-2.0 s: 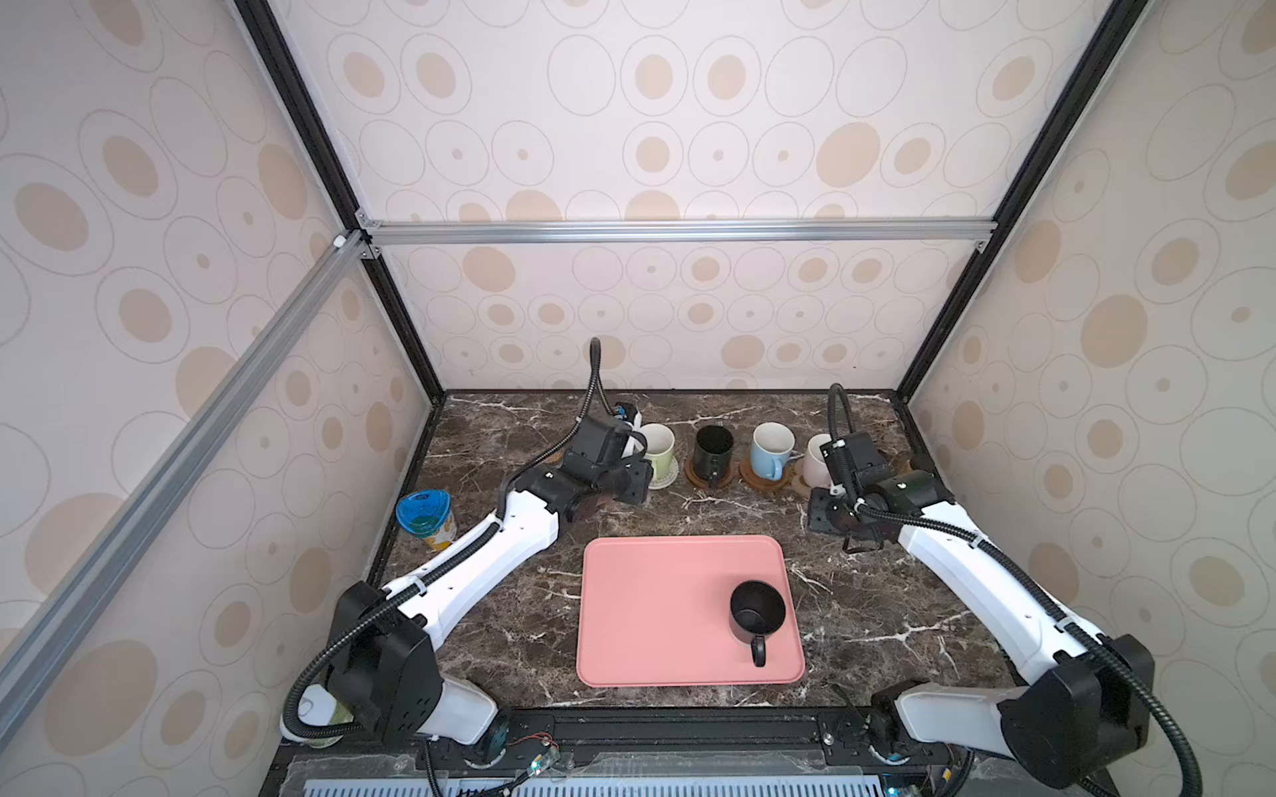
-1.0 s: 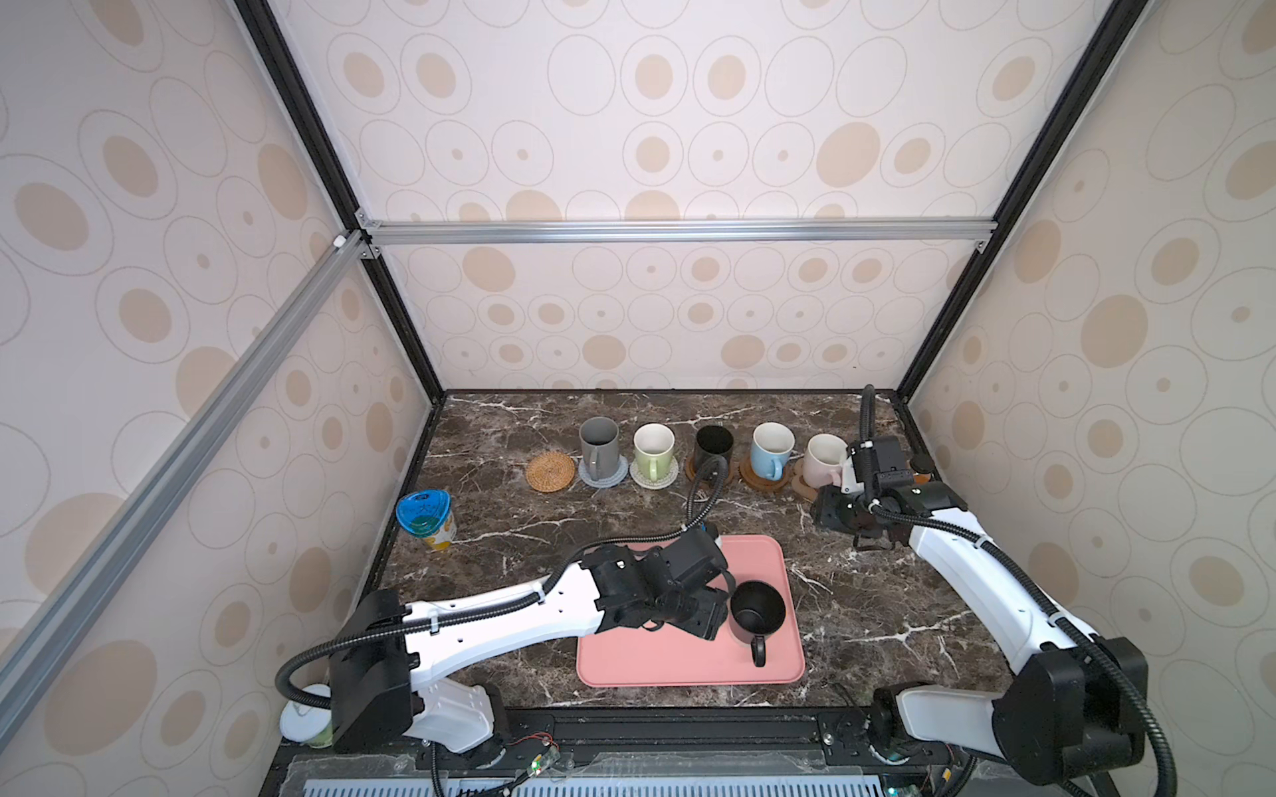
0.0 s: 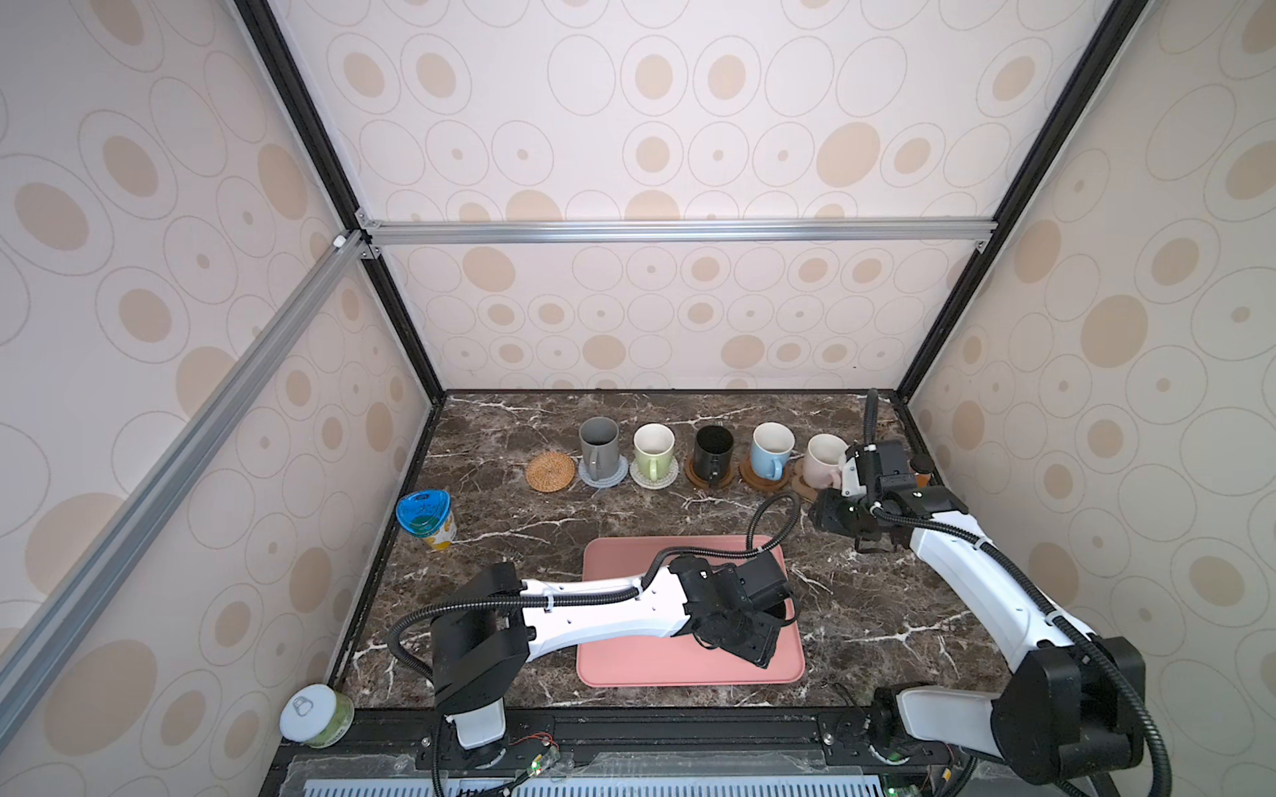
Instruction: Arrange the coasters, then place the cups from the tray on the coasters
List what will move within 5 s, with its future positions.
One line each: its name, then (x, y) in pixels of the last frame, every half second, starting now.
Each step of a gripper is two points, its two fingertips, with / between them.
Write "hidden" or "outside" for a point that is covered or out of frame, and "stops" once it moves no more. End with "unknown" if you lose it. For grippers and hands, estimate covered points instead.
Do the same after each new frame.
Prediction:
black mug: (756, 616) (756, 616) (756, 616) (756, 616) (755, 615) (753, 613) (752, 612) (739, 609) (710, 593) (682, 574) (655, 554)
robot's left gripper: (736, 637)/(773, 653) (731, 635)/(767, 652) (723, 631)/(754, 646) (731, 633)/(756, 646) (727, 633)/(747, 644) (732, 634)/(746, 641) (732, 632)/(741, 637) (726, 629)/(735, 633) (700, 614)/(709, 619) (674, 598)/(683, 601) (654, 576)/(663, 578)

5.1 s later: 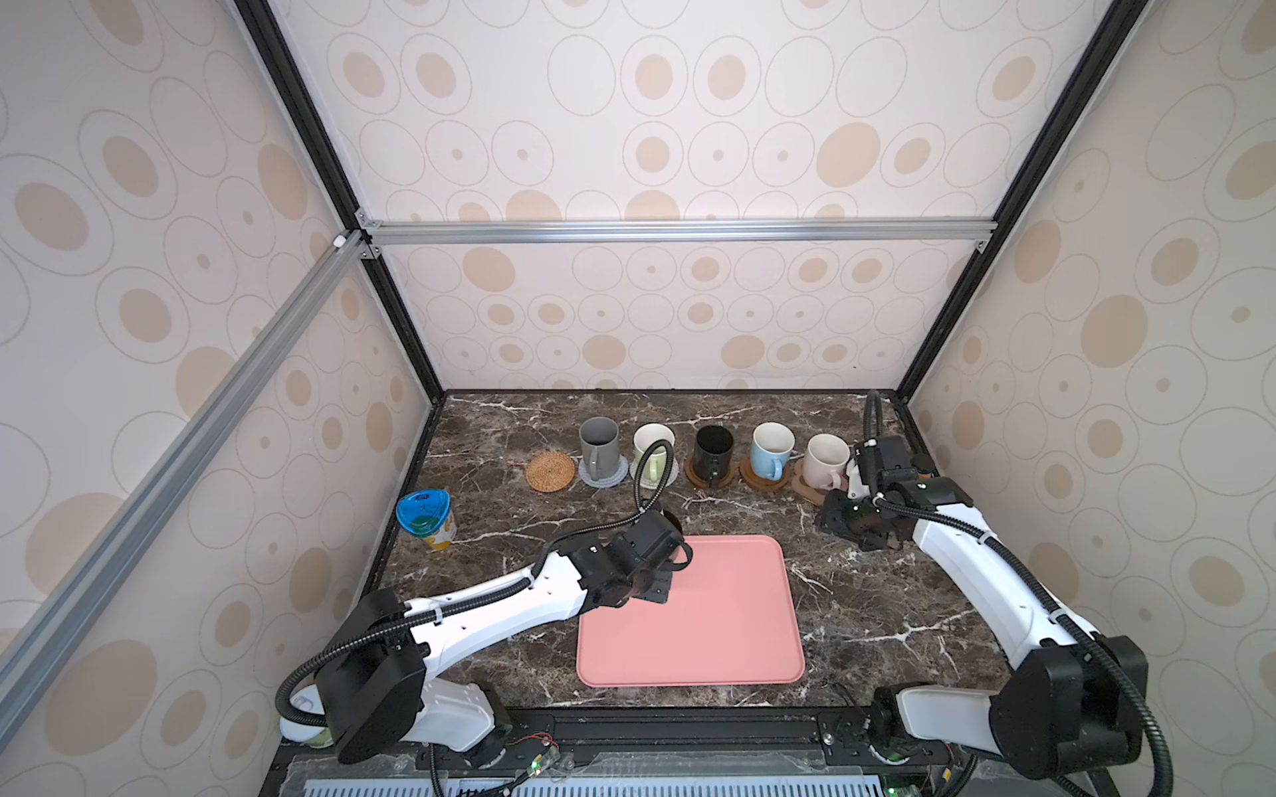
black mug: (650, 550) (620, 528) (590, 510) (554, 492) (545, 470) (539, 456) stops
robot's left gripper: (649, 571)/(658, 573) (617, 552)/(626, 553) (584, 540)/(593, 540) (552, 527)/(560, 527) (536, 506)/(544, 505) (534, 478)/(542, 477) stops

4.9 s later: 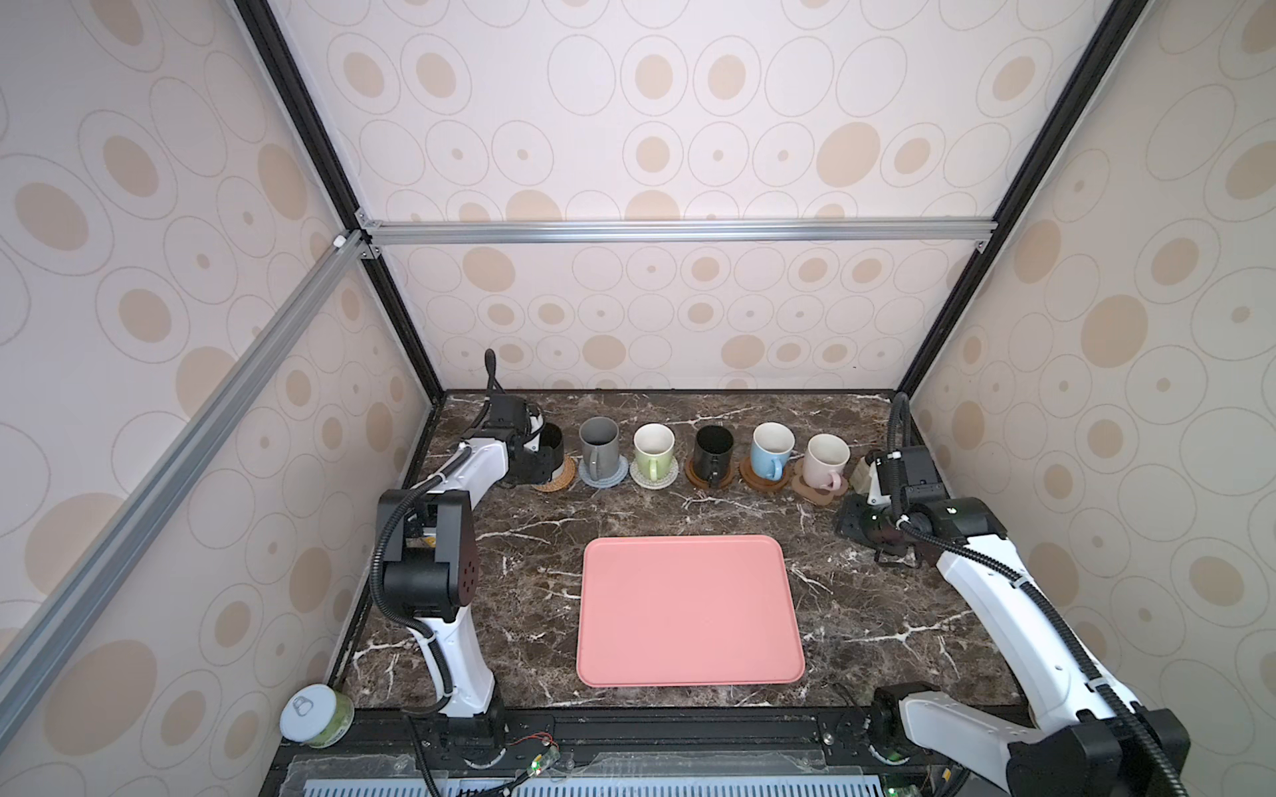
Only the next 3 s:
robot's left gripper: (537, 472)/(548, 472) (529, 471)/(553, 471) (495, 471)/(546, 467) (466, 523)/(518, 510) (480, 501)/(531, 497) stops
robot's right gripper: (836, 517)/(862, 527) (837, 518)/(863, 527) (839, 507)/(892, 523) (843, 523)/(896, 534) (830, 507)/(879, 515) (825, 497)/(874, 502) (824, 496)/(873, 501)

